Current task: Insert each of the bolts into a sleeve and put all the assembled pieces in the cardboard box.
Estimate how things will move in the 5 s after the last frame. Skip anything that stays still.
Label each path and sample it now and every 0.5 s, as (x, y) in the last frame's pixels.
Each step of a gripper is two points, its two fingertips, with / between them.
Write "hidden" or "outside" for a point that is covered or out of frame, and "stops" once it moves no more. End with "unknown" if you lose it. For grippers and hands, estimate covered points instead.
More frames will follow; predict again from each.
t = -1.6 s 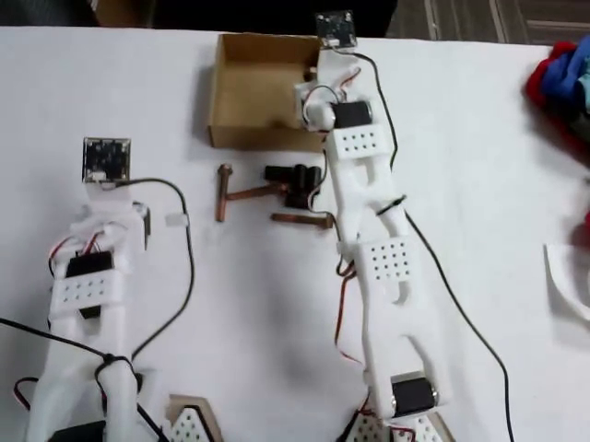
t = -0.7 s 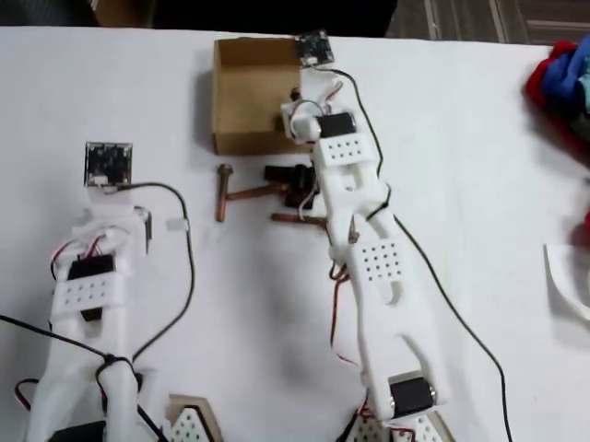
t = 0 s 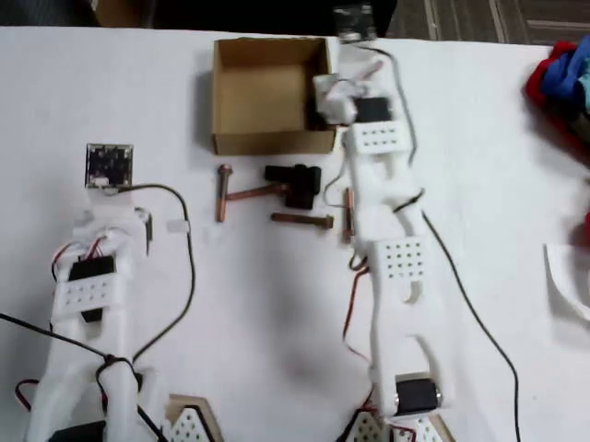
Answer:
cardboard box: (273, 96) (266, 95) (261, 94) stops
black sleeve with bolt: (314, 115) (309, 115) (305, 115) (304, 116) (303, 116) (302, 116) (302, 116) (302, 116) (302, 116) hidden hidden
black sleeve: (313, 180) (313, 180) (313, 180) (313, 180) (313, 180) (313, 180) (313, 180) (311, 180) (307, 180) (303, 181) (301, 182)
right gripper: (321, 105)/(348, 101) (325, 121)/(352, 117) (328, 136)/(354, 132) (321, 147)/(347, 144) (315, 159)/(340, 155) (311, 168)/(336, 164) (308, 176)/(332, 173) (304, 183)/(328, 180) (299, 183)/(322, 179) (291, 184)/(314, 178) (287, 188)/(311, 182)

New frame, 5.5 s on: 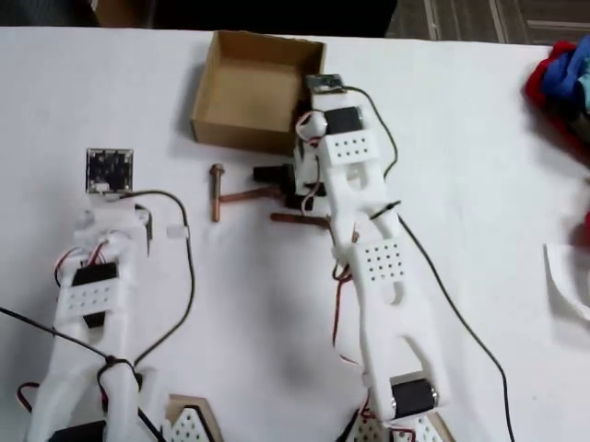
black sleeve: (311, 183) (328, 183) (346, 168) (371, 144) (404, 138) (457, 125) (519, 113) (532, 109) stops
left gripper: (117, 219)/(139, 219) (117, 219)/(139, 219) (117, 219)/(139, 219) (121, 219)/(143, 220) (157, 216)/(178, 221) (225, 206)/(242, 219) (272, 198)/(284, 218) (295, 199)/(304, 224) (293, 205)/(300, 228) (278, 212)/(285, 230) (263, 218)/(269, 232)
right gripper: (303, 187)/(320, 183) (321, 186)/(337, 183) (338, 169)/(354, 167) (363, 146)/(379, 144) (395, 139)/(412, 138) (447, 122)/(467, 123) (509, 108)/(529, 112) (521, 103)/(542, 108) stops

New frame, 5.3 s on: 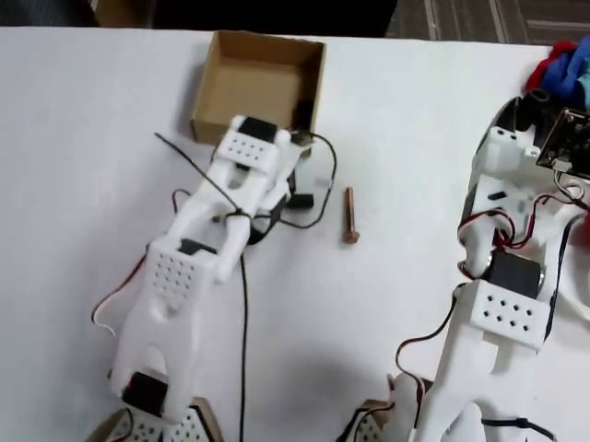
black sleeve: (532, 109) (532, 109) (532, 109) (501, 111) (390, 127) (323, 160) (320, 183) (325, 178) (323, 179) (320, 181) (318, 182)
copper bolt: hidden hidden hidden hidden hidden hidden (218, 115) (228, 114) (255, 119) (285, 126) (309, 134)
left gripper: (254, 222)/(260, 233) (250, 226)/(255, 236) (255, 222)/(261, 231) (236, 179)/(245, 186) (205, 139)/(218, 143) (209, 125)/(222, 128) (212, 117)/(226, 120) (221, 112)/(236, 114) (247, 116)/(262, 120) (277, 124)/(292, 128) (302, 133)/(316, 137)
right gripper: (521, 102)/(542, 108) (521, 102)/(542, 108) (521, 102)/(542, 108) (490, 105)/(511, 110) (380, 124)/(399, 124) (315, 160)/(331, 155) (312, 183)/(327, 178) (316, 178)/(333, 173) (315, 179)/(331, 174) (313, 181)/(328, 176) (311, 183)/(325, 178)

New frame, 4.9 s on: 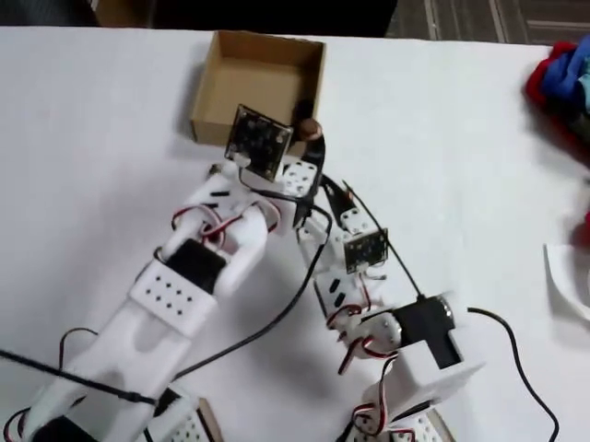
cardboard box: (258, 93) (258, 93) (258, 93) (258, 93) (258, 93) (258, 93) (258, 93) (258, 93) (258, 93) (265, 103) (265, 103)
black sleeve: (318, 182) (317, 181) (316, 180) (315, 180) (313, 150) (310, 121) hidden (281, 83) (281, 100) hidden (280, 101)
copper bolt: (309, 132) (310, 145) (311, 158) (313, 171) (310, 144) (308, 116) (298, 61) (282, 72) (280, 96) hidden (279, 97)
left gripper: (301, 130)/(316, 134) (302, 144)/(316, 149) (303, 157)/(317, 163) (304, 171)/(317, 178) (232, 173)/(253, 178) (160, 175)/(188, 179) (137, 186)/(169, 188) (135, 194)/(169, 194) stops
right gripper: (312, 183)/(325, 178) (311, 183)/(325, 177) (310, 183)/(324, 176) (310, 182)/(324, 176) (307, 153)/(321, 147) (304, 123)/(319, 118) (293, 76)/(308, 73) (279, 83)/(293, 80) (276, 105)/(289, 101) (290, 105)/(304, 101) (274, 106)/(288, 102)

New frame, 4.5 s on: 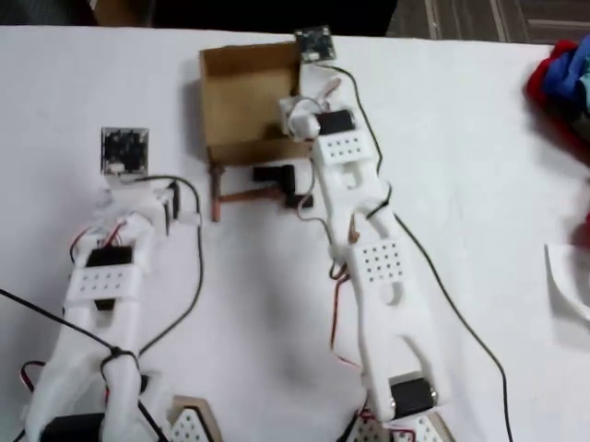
black sleeve: hidden (280, 101) (284, 101) (283, 107) (276, 122) (266, 125) (259, 126) (256, 125) stops
copper bolt: hidden (279, 97) (283, 97) (282, 103) (274, 119) (265, 121) (258, 122) (254, 121) stops
left gripper: (135, 195)/(170, 195) (135, 195)/(170, 195) (135, 195)/(170, 195) (135, 195)/(170, 195) (135, 195)/(170, 195) (135, 195)/(170, 195) (135, 195)/(170, 195) (135, 195)/(170, 195) (135, 195)/(170, 195) (129, 196)/(164, 195) (120, 198)/(154, 195)
right gripper: (290, 105)/(304, 101) (274, 106)/(288, 102) (277, 106)/(292, 102) (280, 107)/(298, 103) (302, 107)/(328, 103) (331, 105)/(358, 102) (334, 116)/(361, 114) (325, 122)/(353, 119) (323, 136)/(350, 132) (314, 160)/(339, 152) (301, 182)/(323, 170)

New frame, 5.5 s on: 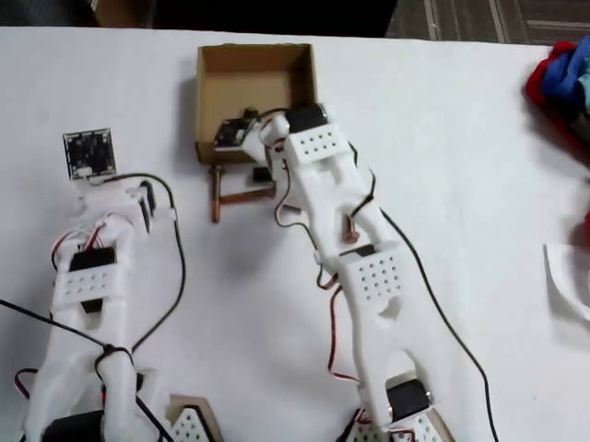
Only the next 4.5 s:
left gripper: (111, 200)/(144, 194) (111, 200)/(144, 194) (111, 200)/(144, 194) (131, 201)/(163, 200) (164, 202)/(194, 209) (220, 190)/(247, 204) (284, 178)/(308, 197) (336, 186)/(359, 204) (339, 216)/(363, 231) (333, 211)/(348, 230)
right gripper: (287, 204)/(306, 187) (288, 200)/(305, 186) (290, 195)/(304, 185) (318, 187)/(332, 181) (364, 177)/(379, 174) (402, 187)/(418, 188) (427, 200)/(442, 204) (435, 203)/(449, 207) (451, 207)/(465, 213) (451, 207)/(465, 213)

